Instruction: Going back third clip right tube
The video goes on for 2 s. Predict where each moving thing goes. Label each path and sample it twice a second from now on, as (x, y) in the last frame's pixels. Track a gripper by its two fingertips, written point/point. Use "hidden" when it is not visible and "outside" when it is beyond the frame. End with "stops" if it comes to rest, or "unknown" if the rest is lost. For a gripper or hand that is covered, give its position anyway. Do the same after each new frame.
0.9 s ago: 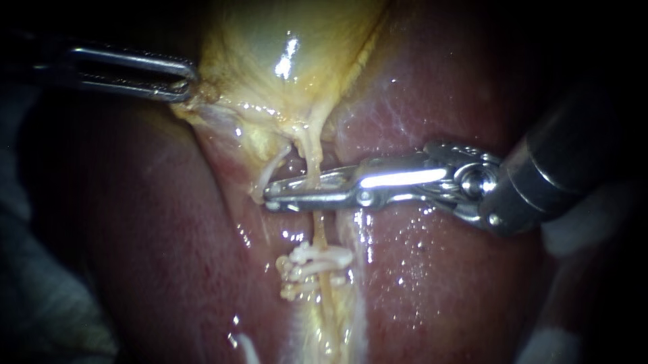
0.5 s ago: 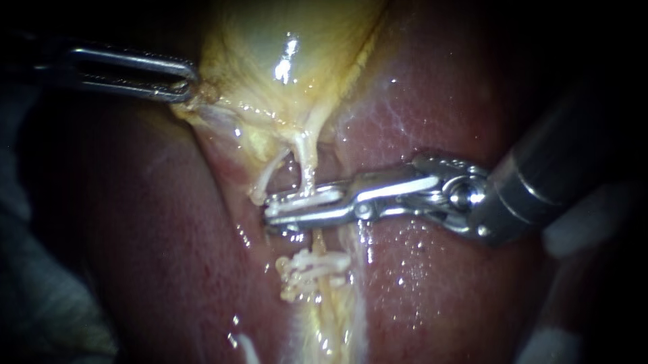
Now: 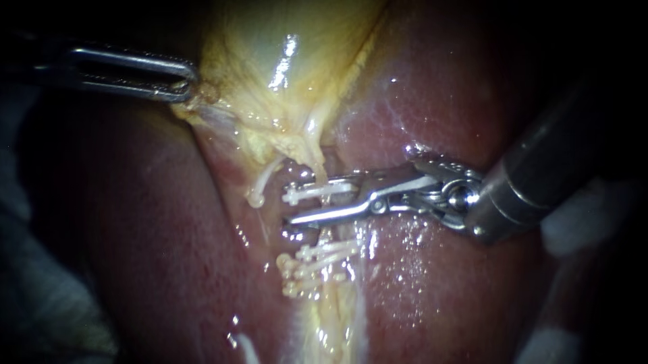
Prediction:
white surgical clip: (318, 191) (315, 189) (313, 187) (306, 187) (302, 187)
right gripper: (289, 187)/(285, 222) (308, 174)/(303, 221) (327, 162)/(322, 219) (362, 161)/(362, 224) (383, 161)/(386, 227)

